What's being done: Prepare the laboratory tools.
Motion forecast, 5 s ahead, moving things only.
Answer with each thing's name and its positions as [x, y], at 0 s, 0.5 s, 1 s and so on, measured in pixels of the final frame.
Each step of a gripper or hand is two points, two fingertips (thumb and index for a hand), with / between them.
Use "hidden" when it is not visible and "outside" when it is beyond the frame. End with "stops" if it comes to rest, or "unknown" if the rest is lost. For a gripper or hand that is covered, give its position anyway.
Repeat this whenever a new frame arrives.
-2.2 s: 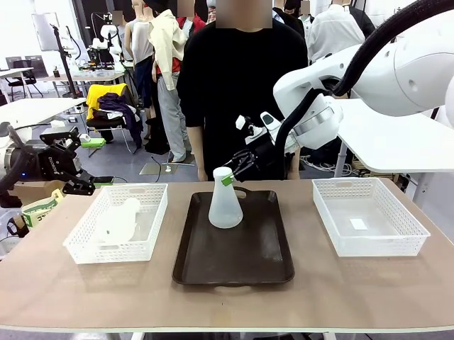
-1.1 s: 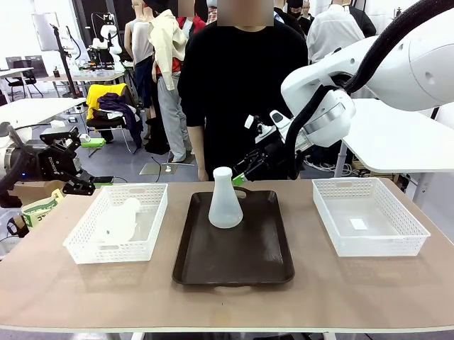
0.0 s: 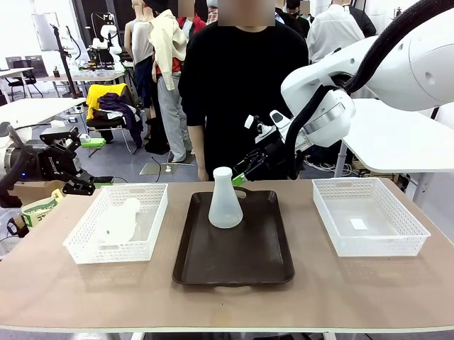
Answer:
hand on the left: [208, 186]/[204, 193] [208, 186]/[204, 193] [208, 186]/[204, 193] [208, 186]/[204, 193] [208, 186]/[204, 193] [202, 179]/[197, 186] [193, 167]/[186, 173] [183, 155]/[175, 161] [157, 158]/[137, 169] [154, 164]/[129, 177] [156, 162]/[131, 176]
hand on the right: [289, 183]/[293, 191] [289, 183]/[294, 190] [290, 182]/[295, 189] [291, 182]/[296, 189] [292, 183]/[297, 190] [292, 183]/[297, 190] [292, 183]/[296, 190] [291, 182]/[296, 189] [295, 182]/[300, 189] [298, 182]/[303, 189] [298, 181]/[303, 188]
robot's right gripper: [235, 170]/[233, 182] [263, 154]/[264, 164] [310, 135]/[309, 146] [353, 132]/[346, 141] stops

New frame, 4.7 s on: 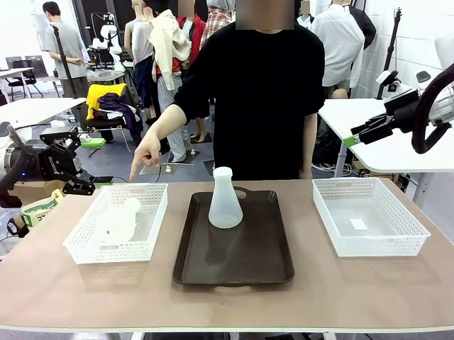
hand on the left: [156, 165]/[131, 179] [157, 160]/[131, 174] [160, 158]/[134, 173] [159, 156]/[134, 170] [158, 157]/[134, 173] [158, 159]/[136, 174] [160, 161]/[138, 175] [162, 162]/[141, 175] [164, 162]/[144, 176] [171, 166]/[157, 172] [198, 172]/[192, 176]
hand on the right: [299, 181]/[304, 188] [298, 181]/[303, 188] [294, 181]/[299, 188] [291, 181]/[296, 188] [290, 181]/[295, 188] [290, 181]/[295, 188] [290, 181]/[295, 188] [290, 181]/[295, 188] [291, 181]/[296, 188] [292, 181]/[297, 188] [297, 181]/[301, 188]
robot's left gripper: [103, 144]/[113, 179] [103, 144]/[113, 179] [109, 142]/[114, 174] [123, 148]/[108, 166] [127, 184]/[101, 182] [130, 194]/[105, 189] [137, 199]/[111, 197] [142, 205]/[116, 205] [144, 206]/[118, 208] [141, 210]/[122, 211] [139, 211]/[124, 212]

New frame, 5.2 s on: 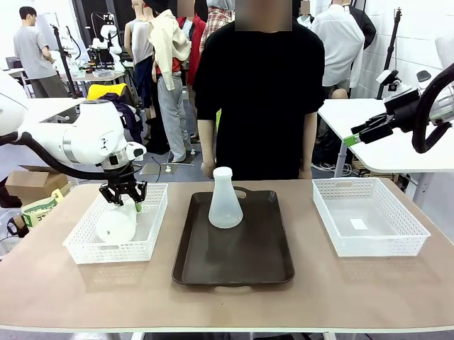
large translucent conical flask: [118, 222] [118, 222] [118, 222] [118, 222] [118, 216] [110, 203] [104, 197] [101, 191] [101, 191] [107, 187] [138, 169]
hand on the right: [299, 181]/[304, 188] [300, 182]/[304, 189] [301, 182]/[305, 189] [300, 182]/[304, 189] [299, 182]/[304, 189] [300, 181]/[304, 188] [293, 168]/[300, 170] [285, 144]/[278, 149] [265, 164]/[261, 181] [263, 169]/[259, 189] [264, 169]/[260, 190]
robot's left gripper: [139, 211]/[125, 212] [139, 212]/[125, 213] [139, 212]/[125, 213] [139, 212]/[125, 213] [140, 206]/[125, 207] [135, 188]/[119, 189] [131, 179]/[115, 179] [129, 174]/[113, 175] [129, 175]/[113, 175] [129, 175]/[113, 175] [148, 158]/[133, 156]

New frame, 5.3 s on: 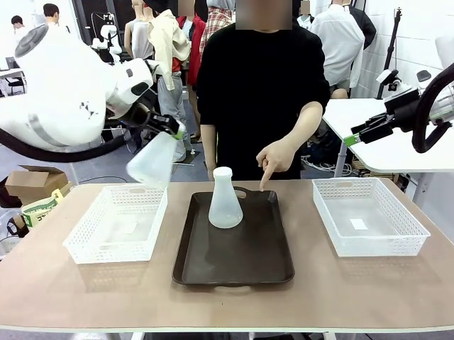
large translucent conical flask: [156, 157] [195, 137] [187, 157] [196, 160] [200, 168] [202, 179] [215, 192] [234, 212] [238, 222] [239, 229] [235, 230]
hand on the right: [265, 169]/[261, 190] [266, 169]/[262, 189] [266, 170]/[263, 190] [265, 171]/[261, 191] [265, 170]/[261, 191] [267, 169]/[263, 190] [271, 169]/[267, 188] [277, 153]/[275, 172] [289, 162]/[290, 176] [302, 178]/[306, 186] [301, 182]/[305, 189]
robot's left gripper: [178, 135]/[165, 133] [220, 109]/[213, 105] [204, 136]/[200, 128] [218, 142]/[211, 134] [219, 145]/[213, 137] [221, 160]/[217, 152] [224, 169]/[223, 161] [243, 195]/[244, 183] [247, 205]/[248, 194] [248, 211]/[249, 200] [246, 222]/[247, 206]

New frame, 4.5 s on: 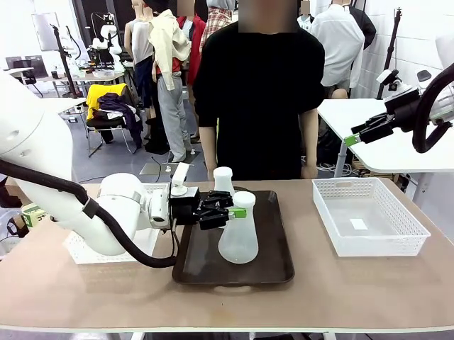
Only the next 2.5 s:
robot's left gripper: [248, 211]/[249, 200] [246, 222]/[247, 206] [235, 219]/[237, 199] [232, 216]/[235, 197] stops

